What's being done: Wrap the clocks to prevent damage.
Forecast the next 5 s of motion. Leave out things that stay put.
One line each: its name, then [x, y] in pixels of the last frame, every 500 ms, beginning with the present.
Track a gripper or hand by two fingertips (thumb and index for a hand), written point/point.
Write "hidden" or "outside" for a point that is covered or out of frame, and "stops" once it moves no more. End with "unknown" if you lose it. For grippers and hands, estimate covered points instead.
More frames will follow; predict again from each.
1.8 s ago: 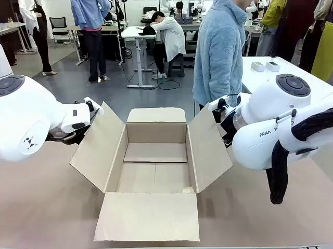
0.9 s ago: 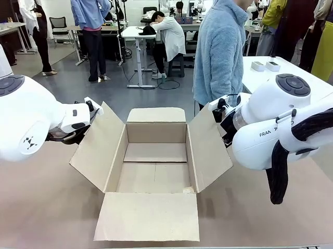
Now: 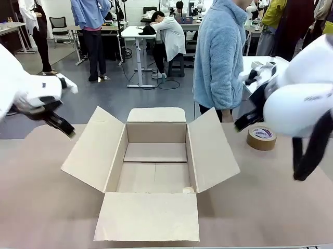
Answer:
small white clock: [273, 66] [273, 66] [273, 66] [273, 66] [274, 66] [279, 67] [287, 68] [293, 71] [294, 78] [295, 80] [295, 80]
hand on the right: outside outside outside outside [268, 65]/[278, 63] [273, 66]/[284, 64] [282, 68]/[293, 65] [287, 70]/[299, 67] [288, 74]/[301, 70] [278, 72]/[290, 68] [261, 66]/[271, 65]
robot's left gripper: [71, 135]/[54, 124] [54, 91]/[37, 76] [55, 86]/[38, 71] [56, 85]/[40, 71] [37, 65]/[35, 56] [13, 77]/[15, 71] [13, 78]/[16, 73] outside outside stops
robot's right gripper: [257, 119]/[237, 128] [259, 73]/[234, 86] [255, 68]/[229, 81] [248, 71]/[228, 80] [260, 47]/[259, 55] [297, 59]/[301, 62] [298, 60]/[302, 63] outside outside outside outside

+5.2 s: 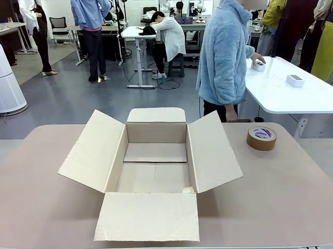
small white clock: [295, 80] [295, 80] [295, 80] [295, 80] [295, 80] [295, 80] [295, 80] [295, 80] [294, 81] [291, 81] [288, 82]
small white clock: [258, 66] [259, 66] [275, 67] [279, 74] [284, 80] [284, 80] [284, 80] [284, 80] [283, 81] [280, 81] [277, 82]
hand on the left: [237, 121]/[234, 127] [237, 121]/[233, 127] [239, 124]/[236, 129] [240, 125]/[236, 130] [240, 126]/[237, 131] [253, 113]/[253, 118] [266, 100]/[268, 104] [272, 92]/[276, 96] [274, 89]/[280, 90] [279, 84]/[285, 84] [285, 79]/[291, 78]
hand on the right: [254, 64]/[263, 63] [255, 65]/[264, 64] [270, 68]/[280, 64] [274, 74]/[284, 71] [278, 80]/[289, 78] outside outside outside [246, 70]/[249, 67] outside outside
robot's left gripper: outside outside outside outside outside outside outside [57, 86]/[57, 86] [64, 102]/[64, 102] [64, 101]/[64, 101] [102, 119]/[102, 119]
robot's right gripper: outside outside outside outside outside outside [289, 57]/[289, 57] [230, 86]/[230, 86] [232, 105]/[232, 105] [231, 103]/[231, 103] [199, 128]/[199, 128]

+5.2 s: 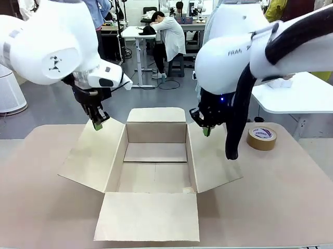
bubble wrap sheet: [284, 84] [281, 85] [280, 82] [277, 79] [272, 78] [271, 77] [273, 75] [272, 75] stops
hand on the left: [287, 77]/[293, 76] [305, 85]/[309, 87] [305, 92]/[307, 95] outside outside outside outside outside outside outside outside
hand on the right: outside outside outside outside outside outside [273, 60]/[278, 57] [264, 67]/[270, 66] [261, 69]/[267, 69] [266, 69]/[273, 69] [267, 76]/[275, 75]
robot's left gripper: [99, 127]/[99, 127] [96, 140]/[96, 140] [96, 154]/[96, 154] [96, 157]/[96, 157] [96, 164]/[96, 164] stops
robot's right gripper: [205, 134]/[205, 134] [206, 142]/[206, 142] [211, 153]/[211, 153] [218, 156]/[217, 156] [211, 162]/[211, 162] stops

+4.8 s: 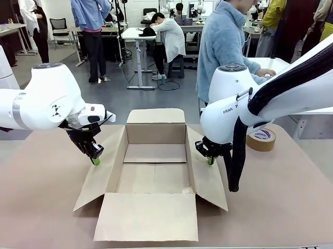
hand on the left: outside [283, 73]/[288, 74] [285, 67]/[290, 66] [277, 70]/[282, 72] [272, 71]/[277, 74] [271, 72]/[275, 74] [271, 72]/[275, 74] [273, 72]/[279, 74] [271, 72]/[275, 76] [272, 73]/[275, 76] [277, 74]/[281, 76]
hand on the right: [267, 76]/[275, 75] outside [268, 77]/[274, 74] [261, 71]/[267, 70] [257, 68]/[262, 68] [259, 72]/[265, 70] [258, 72]/[264, 71] [261, 67]/[268, 66] [267, 66]/[275, 64] [271, 70]/[280, 69] [270, 72]/[278, 71]

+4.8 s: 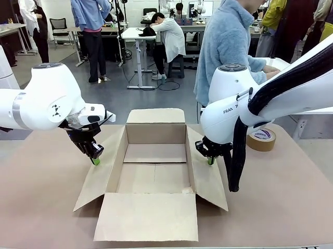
bubble wrap sheet: [267, 77] [265, 78] [263, 78] [262, 78] [261, 78] [261, 78] [261, 77] [254, 78] [226, 80] [193, 81] [166, 89]
hand on the left: [277, 74]/[281, 76] outside [272, 77]/[276, 79] [271, 77]/[276, 79] [270, 78]/[275, 78] [270, 78]/[275, 79] [270, 75]/[276, 77] outside outside outside [158, 80]/[151, 87]
hand on the right: [272, 73]/[280, 72] [267, 71]/[274, 71] [261, 73]/[269, 73] [260, 74]/[267, 73] [259, 75]/[266, 74] [259, 75]/[265, 74] [258, 72]/[266, 70] outside outside outside [181, 81]/[184, 90]

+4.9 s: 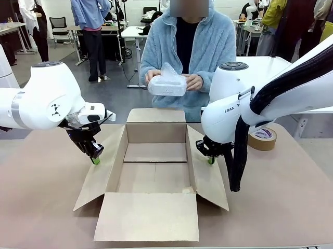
bubble wrap sheet: [167, 82] [161, 117] [156, 152] [155, 158] stops
hand on the left: [159, 74]/[152, 80] [153, 108]/[144, 116] [148, 142]/[135, 151] [139, 140]/[131, 148] [129, 130]/[126, 136] [126, 125]/[125, 130] outside outside outside outside outside
hand on the right: [182, 75]/[185, 83] [175, 106]/[180, 117] [168, 137]/[176, 150] [177, 137]/[183, 147] [189, 128]/[192, 135] outside outside outside outside outside outside
robot's left gripper: [97, 163]/[97, 163] [97, 163]/[97, 163] [97, 163]/[97, 163] [97, 163]/[97, 163] [97, 163]/[97, 163] [97, 163]/[97, 163] [97, 163]/[97, 163] [97, 160]/[97, 160] [80, 121]/[80, 121] [76, 106]/[76, 106] [75, 110]/[75, 109]
robot's right gripper: [211, 162]/[211, 162] [211, 162]/[211, 162] [211, 162]/[211, 162] [211, 162]/[211, 162] [211, 162]/[211, 162] [211, 162]/[211, 162] [211, 162]/[211, 162] [211, 159]/[211, 159] [235, 117]/[234, 117] [241, 102]/[241, 102] [245, 102]/[244, 103]

